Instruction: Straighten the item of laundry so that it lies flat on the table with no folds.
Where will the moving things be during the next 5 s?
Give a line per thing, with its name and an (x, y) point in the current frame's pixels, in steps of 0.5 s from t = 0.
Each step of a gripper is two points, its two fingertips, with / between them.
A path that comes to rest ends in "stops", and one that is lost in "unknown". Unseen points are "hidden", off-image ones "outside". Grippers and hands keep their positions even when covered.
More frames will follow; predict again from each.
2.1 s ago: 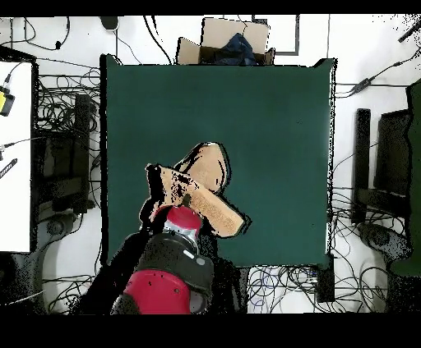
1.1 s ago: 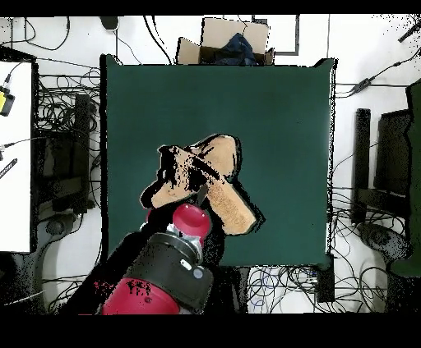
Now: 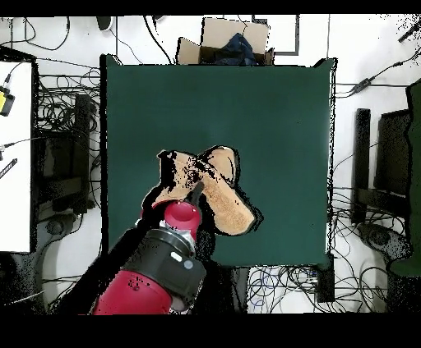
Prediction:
tan towel: (202, 187) (205, 181) (207, 183) (209, 181) (211, 175) (208, 166) (204, 160) (204, 155) (214, 155) (232, 159) (246, 162)
black two-finger gripper: (197, 182)/(201, 183) (196, 181)/(200, 183) (199, 179)/(203, 181) (201, 177)/(205, 178) (204, 171)/(208, 173) (200, 164)/(204, 165) (194, 158)/(198, 159) (194, 154)/(198, 155) (204, 153)/(208, 154) (225, 157)/(229, 159) (242, 166)/(246, 168)

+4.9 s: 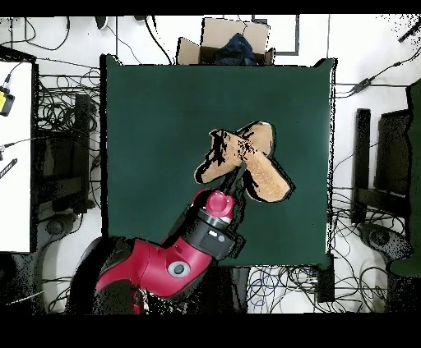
tan towel: (245, 160) (249, 168) (248, 169) (250, 169) (249, 168) (248, 167) (245, 166) (235, 158) stops
black two-finger gripper: (240, 165)/(244, 167) (248, 170)/(253, 171) (248, 170)/(253, 171) (249, 170)/(253, 172) (248, 170)/(253, 172) (248, 169)/(253, 171) (243, 169)/(253, 169) (238, 169)/(251, 168) (240, 183)/(253, 184) (218, 205)/(231, 205) (126, 195)/(146, 195)

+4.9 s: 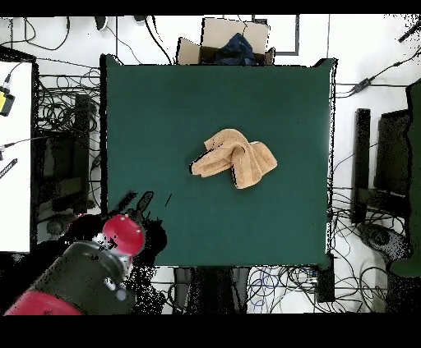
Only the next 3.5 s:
black two-finger gripper: (133, 192)/(151, 192) (99, 204)/(128, 204) (74, 199)/(109, 198) (65, 195)/(105, 193) (63, 197)/(103, 195) (67, 192)/(109, 191) (70, 186)/(113, 185) (102, 171)/(146, 169)

